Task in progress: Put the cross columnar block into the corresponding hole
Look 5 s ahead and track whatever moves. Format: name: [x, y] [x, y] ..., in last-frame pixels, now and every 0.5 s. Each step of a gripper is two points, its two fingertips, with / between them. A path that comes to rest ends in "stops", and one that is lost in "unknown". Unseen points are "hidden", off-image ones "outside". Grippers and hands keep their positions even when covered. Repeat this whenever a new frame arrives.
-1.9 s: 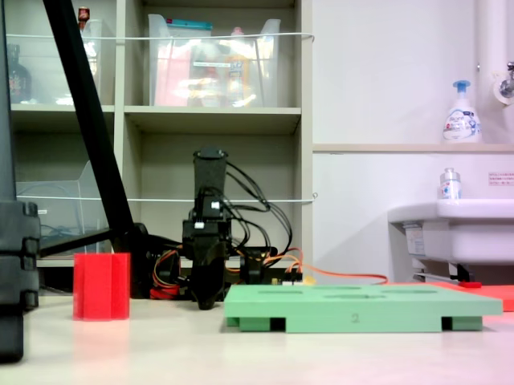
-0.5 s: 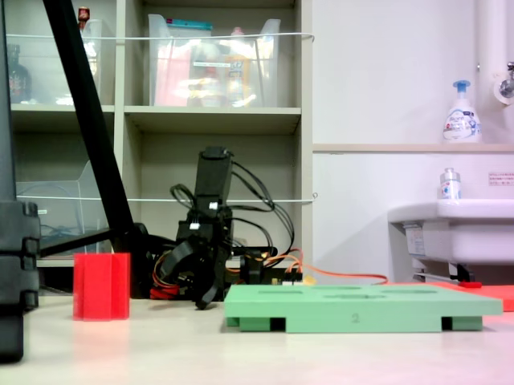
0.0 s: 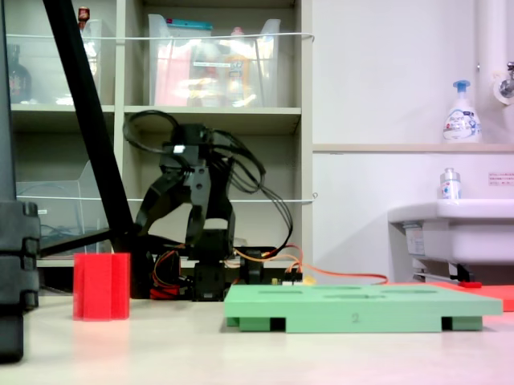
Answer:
black robot gripper: [138, 233]/[190, 246] [105, 182]/[161, 205] [80, 184]/[145, 219] [79, 195]/[147, 234] [77, 206]/[149, 249] [74, 217]/[149, 264] [68, 230]/[143, 279] [59, 239]/[136, 293] [46, 242]/[128, 297] [39, 255]/[127, 308] [56, 251]/[124, 289]

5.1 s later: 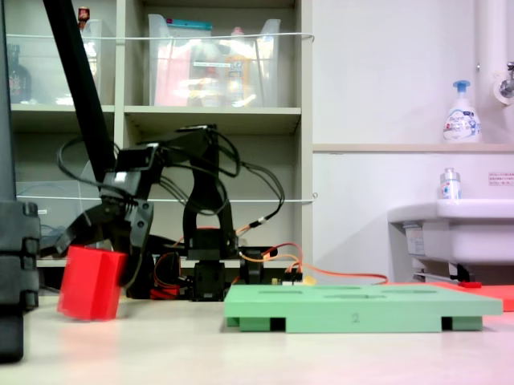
red cross-shaped block: [92, 283] [92, 282] [95, 277] [119, 253] [139, 219] [188, 193] [256, 172] [313, 193] [345, 231] [352, 260] [343, 261]
black robot gripper: [59, 250]/[124, 285] [62, 248]/[124, 281] [71, 250]/[133, 274] [97, 226]/[158, 244] [117, 192]/[179, 206] [163, 167]/[226, 176] [225, 150]/[290, 152] [280, 177]/[344, 170] [311, 214]/[375, 206] [318, 239]/[383, 231] [309, 240]/[376, 232]

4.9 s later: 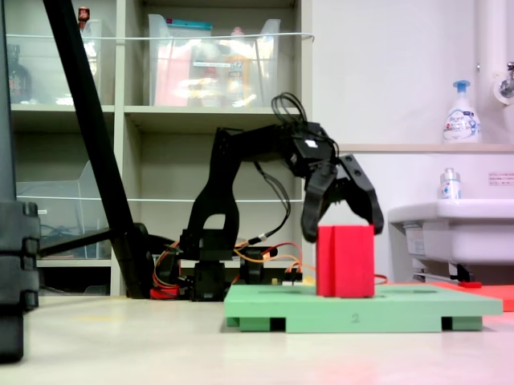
red cross-shaped block: [345, 261] [336, 261] [336, 261] [347, 260] [354, 261] stops
black robot gripper: [311, 240]/[377, 232] [300, 240]/[369, 232] [301, 238]/[369, 233] [311, 235]/[380, 228] [318, 235]/[388, 228] [320, 238]/[391, 230] [320, 238]/[390, 230] [318, 238]/[388, 229] [320, 240]/[390, 229] stops

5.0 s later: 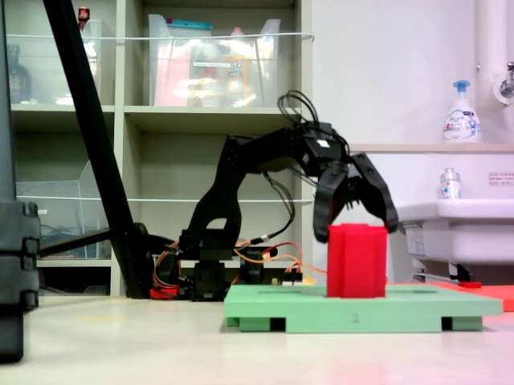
red cross-shaped block: [357, 262] [357, 262] [350, 261] [341, 258] [334, 256] [334, 255] [334, 252] [334, 253] [334, 254] [338, 256] [344, 258]
black robot gripper: [322, 241]/[392, 230] [321, 241]/[391, 230] [315, 241]/[383, 229] [306, 237]/[374, 226] [298, 233]/[366, 223] [298, 233]/[366, 222] [298, 228]/[367, 218] [300, 227]/[368, 219] [301, 225]/[369, 221] [306, 227]/[375, 223] [312, 229]/[381, 225]

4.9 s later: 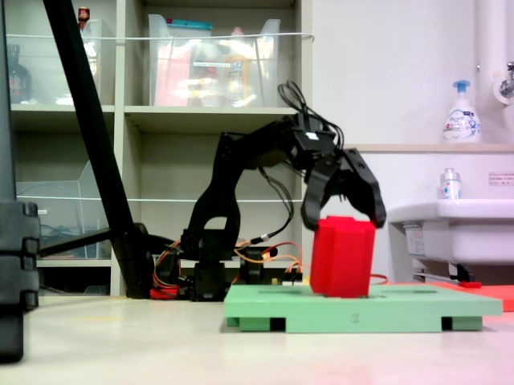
red cross-shaped block: [343, 257] [350, 258] [355, 261] [357, 264] [358, 269] [358, 274] [358, 280] [356, 288] stops
black robot gripper: [311, 229]/[379, 225] [318, 229]/[387, 225] [322, 231]/[392, 227] [323, 235]/[394, 230] [323, 243]/[394, 235] [322, 249]/[394, 241] [323, 256]/[394, 249] [300, 253]/[393, 256] [275, 152]/[356, 166] [219, 81]/[254, 87] [196, 210]/[203, 210]

